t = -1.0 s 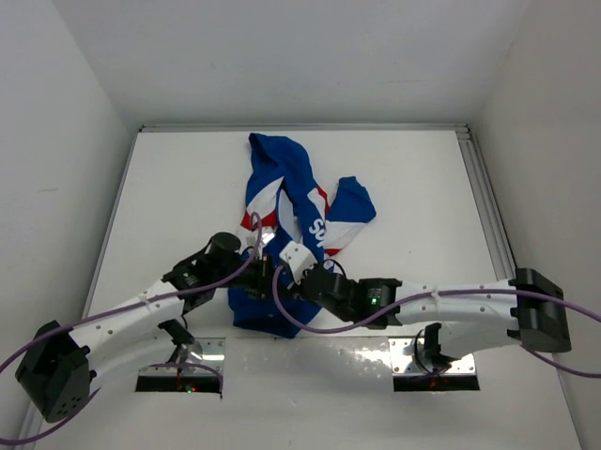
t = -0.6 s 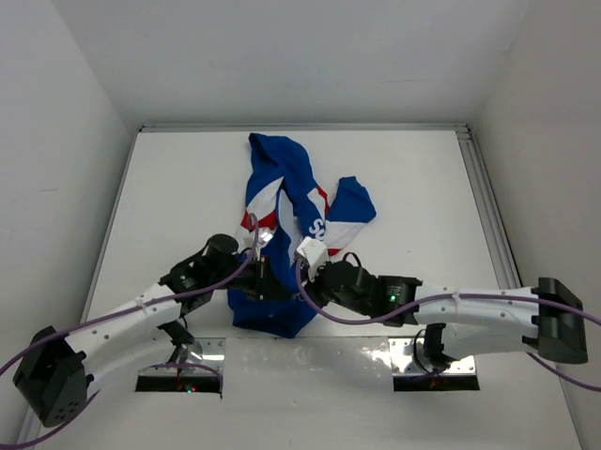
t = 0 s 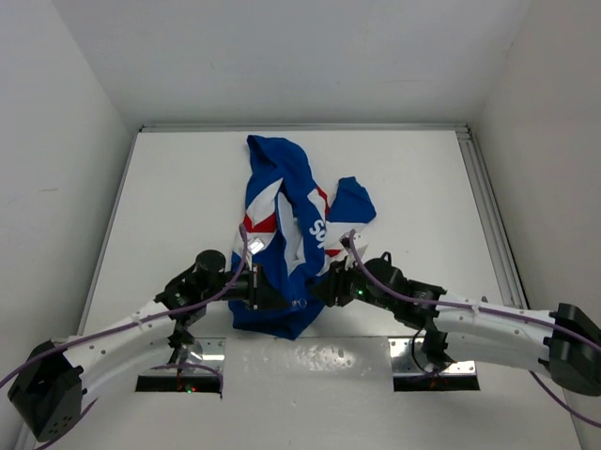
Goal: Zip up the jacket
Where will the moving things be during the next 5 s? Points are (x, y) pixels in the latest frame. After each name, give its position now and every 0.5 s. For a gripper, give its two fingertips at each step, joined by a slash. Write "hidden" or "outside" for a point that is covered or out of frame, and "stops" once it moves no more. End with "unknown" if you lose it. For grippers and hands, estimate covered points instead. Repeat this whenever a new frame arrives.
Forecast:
robot's right gripper: (309, 290)/(315, 286) (300, 299)/(307, 297) (300, 302)/(305, 300) (299, 302)/(304, 300) (299, 300)/(301, 300) (297, 303)/(300, 302) (297, 306)/(299, 305) (296, 306)/(297, 306) (295, 303)/(295, 303) (295, 304)/(295, 304) (290, 298)/(290, 297)

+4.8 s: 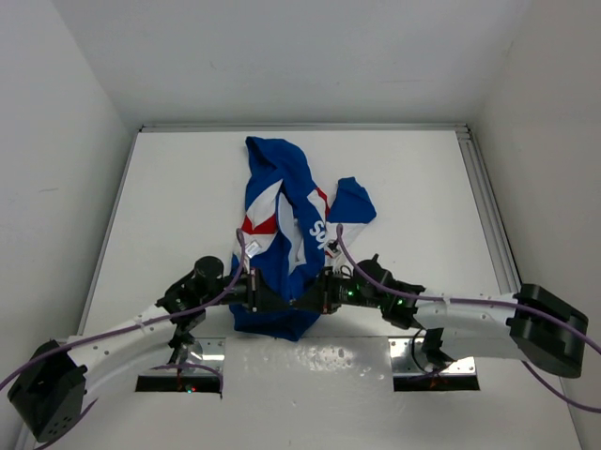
blue, white and red jacket: (292, 239) (292, 239) (293, 239) (295, 237) (328, 224) (330, 230) (328, 232) (328, 232) (323, 225) stops
robot's left gripper: (288, 304)/(288, 305) (285, 303)/(286, 303) (285, 300)/(285, 300) (280, 293)/(281, 294) (264, 269)/(265, 270) (254, 273)/(255, 273) (258, 282)/(258, 282) (261, 281)/(261, 282) (259, 279)/(260, 279) (243, 262)/(267, 262) (209, 207)/(242, 203)
robot's right gripper: (293, 304)/(293, 304) (289, 284)/(289, 284) (284, 256)/(284, 256) (304, 187)/(304, 187) (358, 111)/(358, 111) (357, 130)/(357, 130) (311, 203)/(320, 202) (311, 200)/(312, 200) (318, 165)/(318, 165) (345, 159)/(345, 159) (349, 153)/(377, 156)

